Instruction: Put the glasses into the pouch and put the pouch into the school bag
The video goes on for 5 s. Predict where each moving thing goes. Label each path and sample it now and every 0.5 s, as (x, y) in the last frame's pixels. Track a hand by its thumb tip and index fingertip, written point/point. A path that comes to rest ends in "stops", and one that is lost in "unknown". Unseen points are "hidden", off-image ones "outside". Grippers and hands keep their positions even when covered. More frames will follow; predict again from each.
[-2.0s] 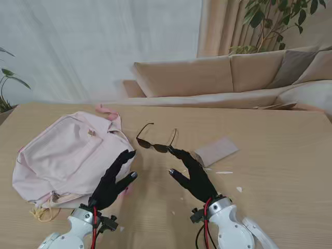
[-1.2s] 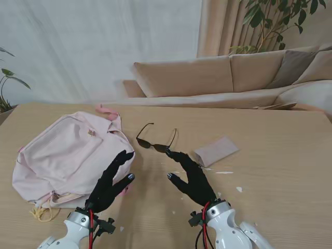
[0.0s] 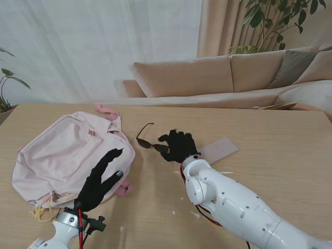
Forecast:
black sunglasses: (157, 141) (157, 141) (157, 141) (156, 142) (162, 141) (170, 137) (165, 136) (157, 147) (151, 151) (146, 156) (145, 157)
left robot hand: (121, 173)/(122, 150) (119, 172)/(120, 149) (118, 171)/(119, 148) (117, 170)/(118, 148) (117, 169)/(117, 148) (118, 170)/(119, 149) (121, 172)/(121, 148) (123, 167)/(123, 142) (125, 170)/(128, 147) (127, 172)/(133, 153) (129, 169)/(133, 159)
right robot hand: (161, 153)/(159, 139) (161, 153)/(161, 141) (162, 152)/(161, 142) (163, 151)/(161, 142) (168, 150)/(166, 141) (178, 148)/(176, 140) (179, 149)/(177, 141) (172, 159)/(169, 152) (166, 161)/(162, 155) (159, 164)/(156, 157) (159, 164)/(156, 157)

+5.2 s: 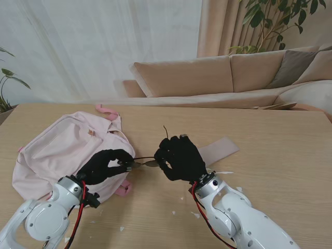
black sunglasses: (145, 158) (144, 157) (144, 154) (145, 155) (146, 157) (147, 159) (146, 158) (147, 159) (148, 160) (150, 158) (153, 156)
left robot hand: (130, 168)/(133, 161) (130, 166)/(130, 159) (129, 163)/(129, 156) (129, 164)/(129, 157) (131, 166)/(131, 159) (134, 167)/(134, 160) (132, 165)/(132, 158) (134, 165)/(133, 158) (135, 165)/(135, 159) (132, 164)/(135, 157) (126, 162)/(130, 152)
right robot hand: (159, 163)/(156, 157) (158, 165)/(150, 154) (157, 165)/(151, 141) (164, 154)/(165, 142) (162, 152)/(164, 144) (152, 161)/(152, 146) (155, 172)/(159, 143) (155, 167)/(157, 149) (154, 163)/(156, 156) (158, 162)/(159, 155) (161, 160)/(163, 153)

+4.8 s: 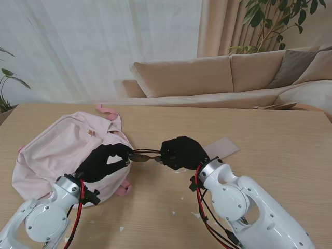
black sunglasses: (152, 157) (155, 154) (150, 160) (145, 163) (144, 162) (144, 158) (142, 157) (144, 156) (146, 154) stops
left robot hand: (129, 162)/(133, 154) (122, 161)/(125, 150) (133, 168)/(136, 145) (138, 167)/(142, 151) (138, 164)/(140, 157) (137, 163)/(138, 156) (135, 161)/(136, 154) (136, 160)/(136, 153) (138, 159)/(138, 152) stops
right robot hand: (160, 161)/(162, 154) (163, 159)/(165, 152) (159, 163)/(160, 156) (155, 165)/(155, 158) (154, 166)/(153, 156) (155, 167)/(149, 150) (174, 160)/(168, 137) (201, 159)/(191, 140) (214, 160)/(201, 143) (218, 164)/(203, 145) (213, 167)/(199, 143)

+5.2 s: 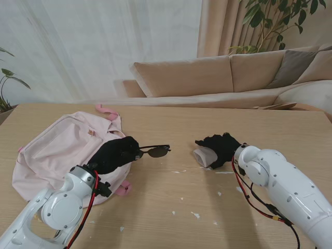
black sunglasses: (147, 152) (144, 152) (143, 151) (143, 152) (142, 152) (142, 152) (142, 152) (140, 152) (138, 152) (139, 153) (142, 155)
pale pink-grey glasses pouch: (216, 152) (216, 153) (223, 155) (223, 155) (222, 155) (223, 153) (224, 153) (212, 145) (200, 140) (192, 140) (190, 143)
left robot hand: (139, 157)/(139, 150) (136, 157)/(137, 150) (135, 157)/(135, 150) (134, 158)/(135, 150) (134, 158)/(134, 150) (134, 158)/(134, 150) (134, 158)/(134, 150) (132, 157)/(132, 150) (130, 157)/(130, 150) (131, 159)/(131, 151) (135, 160)/(135, 152)
right robot hand: (210, 167)/(196, 142) (209, 167)/(201, 146) (210, 169)/(213, 145) (208, 168)/(210, 140) (208, 169)/(209, 144) (211, 163)/(209, 142) (213, 162)/(211, 142) (202, 155)/(198, 133) (190, 150)/(185, 127) (183, 151)/(176, 128) (181, 154)/(173, 130)

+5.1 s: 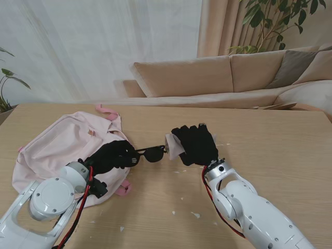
black sunglasses: (143, 155) (145, 154) (146, 154) (147, 153) (149, 152) (150, 151) (152, 149) (154, 148) (156, 146) (158, 145) (162, 145)
pale pink-grey glasses pouch: (190, 144) (188, 144) (187, 145) (185, 146) (184, 148) (181, 148) (176, 148) (174, 147) stops
left robot hand: (136, 160)/(135, 153) (138, 159)/(137, 151) (140, 158)/(138, 150) (141, 156)/(139, 149) (143, 154)/(141, 147) (144, 153)/(142, 146) (146, 152)/(144, 145) (148, 152)/(145, 144) (145, 151)/(142, 143) stops
right robot hand: (181, 155)/(173, 131) (179, 156)/(170, 132) (177, 157)/(168, 133) (176, 157)/(167, 134) (174, 159)/(166, 135) (170, 160)/(164, 136) (165, 161)/(160, 135) (161, 160)/(155, 134) (162, 158)/(157, 133) (164, 157)/(159, 132) (161, 158)/(156, 132)

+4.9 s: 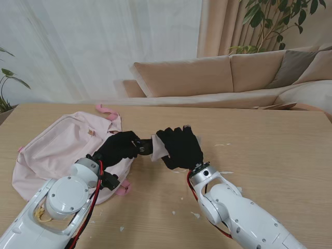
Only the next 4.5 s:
left robot hand: (143, 149)/(141, 142) (147, 149)/(144, 142) (141, 146)/(139, 142) (145, 145)/(142, 141) (144, 145)/(142, 140) (140, 145)/(138, 140) (140, 142)/(138, 138) (144, 141)/(140, 137) (142, 143)/(140, 138) (141, 145)/(138, 140)

